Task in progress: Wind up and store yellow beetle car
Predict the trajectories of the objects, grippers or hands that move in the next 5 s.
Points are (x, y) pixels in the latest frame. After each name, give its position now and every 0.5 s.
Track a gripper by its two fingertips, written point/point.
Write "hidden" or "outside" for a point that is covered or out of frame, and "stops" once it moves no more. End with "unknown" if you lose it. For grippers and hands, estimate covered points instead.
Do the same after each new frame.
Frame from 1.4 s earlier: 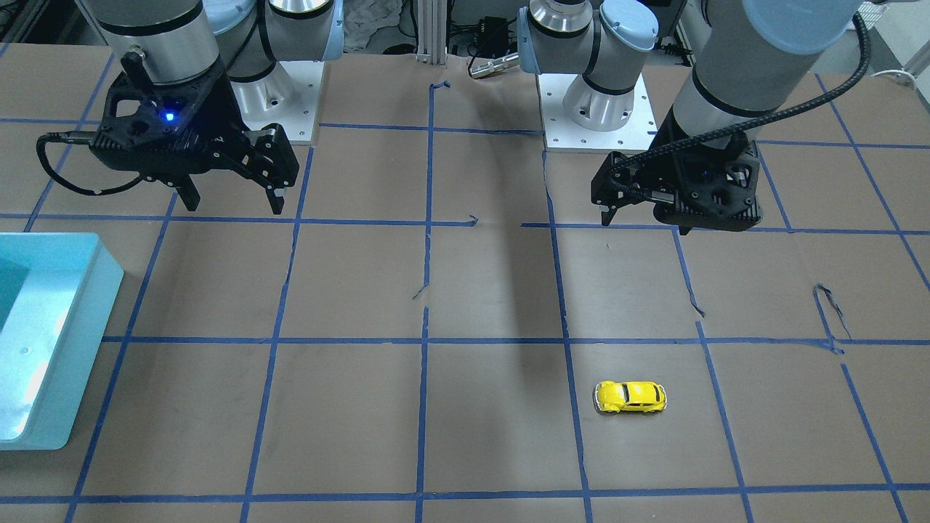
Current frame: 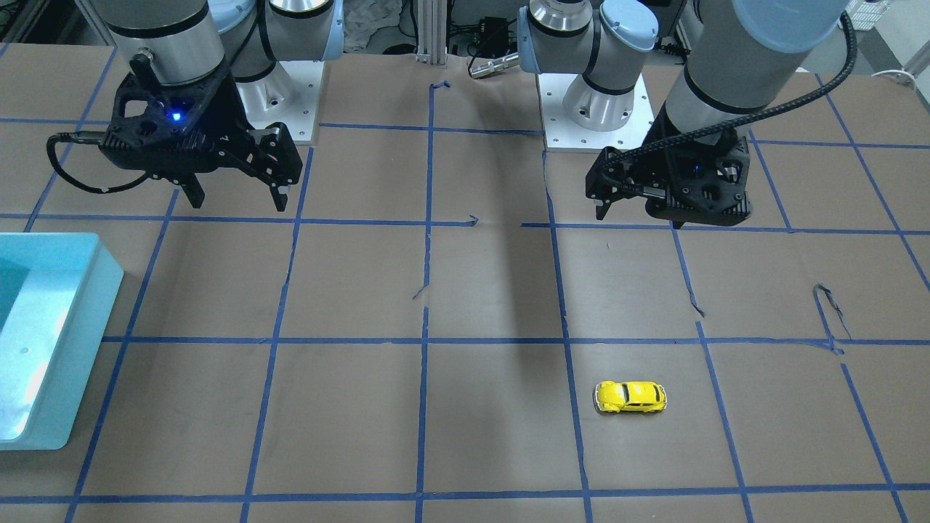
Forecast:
robot's left gripper: (670, 223)/(601, 215) (674, 231)/(605, 223) (673, 246)/(605, 238) (671, 250)/(604, 243) (666, 256)/(600, 249) (668, 261)/(601, 256) (663, 266)/(601, 277) (655, 300)/(609, 331) (653, 331)/(627, 377) (643, 340)/(635, 392) (636, 356)/(638, 409)

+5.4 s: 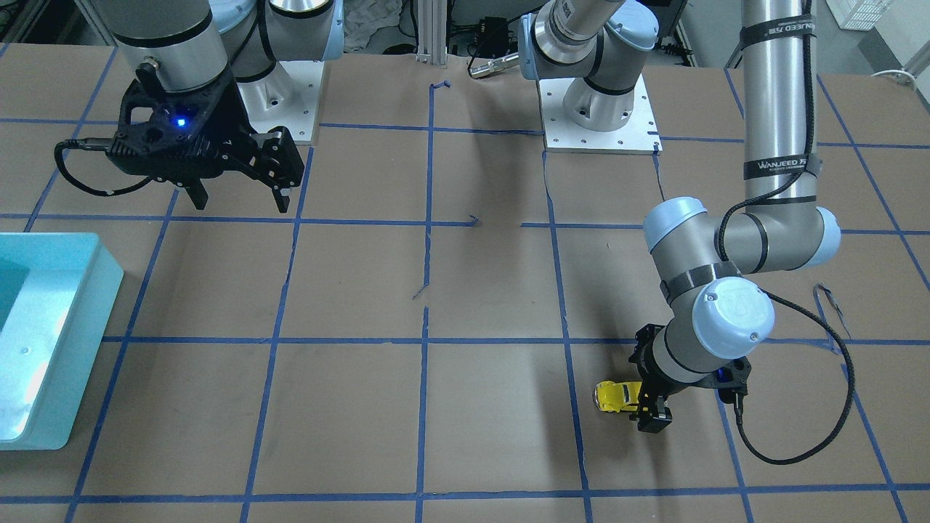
yellow beetle toy car: (629, 397) (628, 395) (628, 394) (595, 391) (562, 388) (564, 389) (566, 390) (580, 393) (600, 395) (620, 398) (633, 399)
robot's left gripper: (633, 363)/(635, 416) (632, 372)/(633, 411) (628, 382)/(629, 407) (603, 381)/(605, 407) (563, 376)/(564, 402) (560, 375)/(561, 400) (565, 378)/(565, 403) (581, 381)/(581, 406) (599, 383)/(599, 408) (622, 385)/(623, 410) (636, 387)/(638, 413)

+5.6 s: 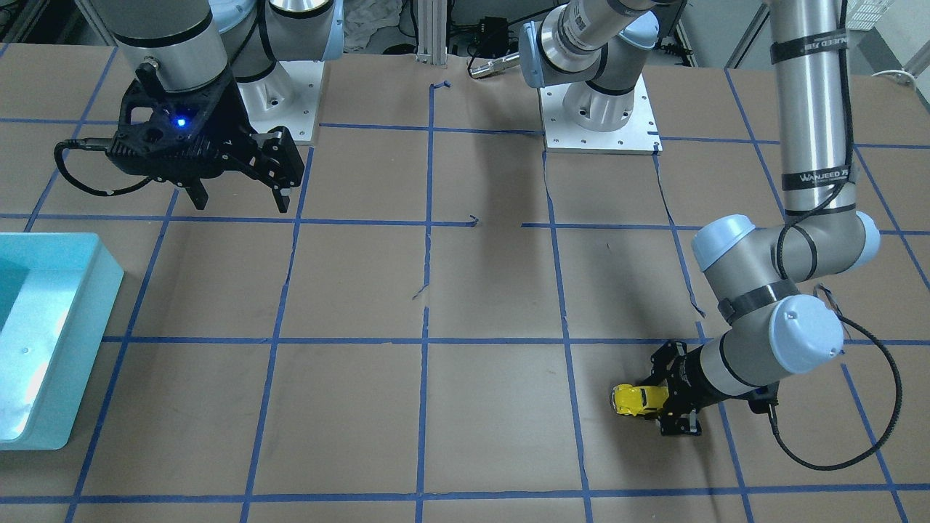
yellow beetle toy car: (645, 400) (528, 393) (414, 385) (309, 375) (203, 366) (142, 360) stops
robot's left gripper: (645, 388)/(649, 414) (655, 374)/(664, 427) (678, 366)/(673, 419) (691, 320)/(654, 355) (709, 251)/(646, 265) (700, 222)/(630, 225) (682, 220)/(612, 218) (679, 218)/(609, 216) (684, 222)/(614, 218) (706, 227)/(634, 226) (710, 237)/(636, 234)
robot's right gripper: (282, 206)/(207, 204) (282, 206)/(208, 204) (282, 206)/(207, 204) (281, 206)/(207, 204) (281, 206)/(207, 204) (281, 206)/(206, 204) (279, 206)/(203, 208) (265, 220)/(187, 227) (234, 247)/(163, 264) (193, 291)/(134, 329) (158, 319)/(124, 370)

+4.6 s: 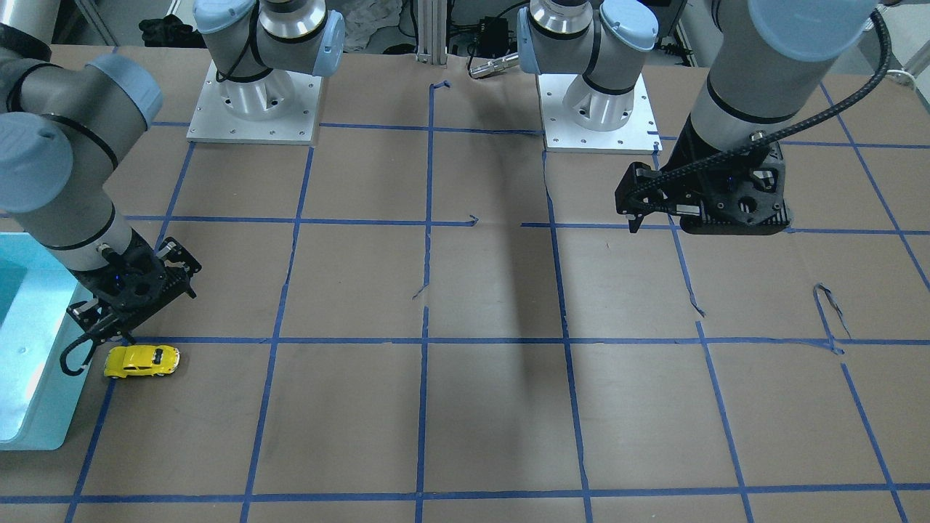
yellow beetle toy car: (142, 360) (142, 360) (141, 359) (135, 354) (128, 350) (80, 338) (7, 325) (12, 333) (17, 342) stops
robot's left gripper: (707, 229)/(634, 228) (711, 236)/(637, 233) (715, 234)/(640, 231) (711, 238)/(638, 235) (710, 233)/(636, 228) (711, 232)/(637, 223) (704, 234)/(632, 225) (701, 228)/(628, 217) (685, 215)/(613, 199) (681, 209)/(610, 193) (709, 221)/(638, 208)
robot's right gripper: (190, 295)/(135, 335) (151, 323)/(121, 375) (143, 339)/(127, 393) (149, 344)/(140, 383) (148, 347)/(142, 373) (85, 325)/(77, 355) outside (0, 327)/outside (19, 325)/(7, 360) outside (4, 254)/outside

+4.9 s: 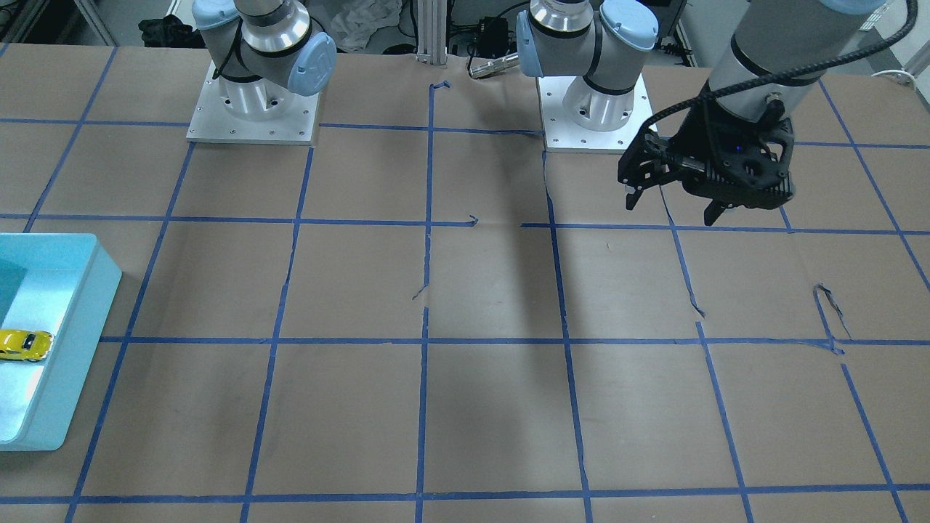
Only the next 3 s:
robot's left gripper: (701, 219)/(630, 205) (716, 220)/(645, 209) (716, 216)/(644, 205) (715, 209)/(644, 197) (713, 197)/(642, 185) stops
robot's right gripper: outside (90, 210)/(14, 258) (205, 194)/(123, 214) (253, 192)/(171, 194) (247, 200)/(166, 195) (249, 202)/(170, 194) (254, 203)/(175, 196)

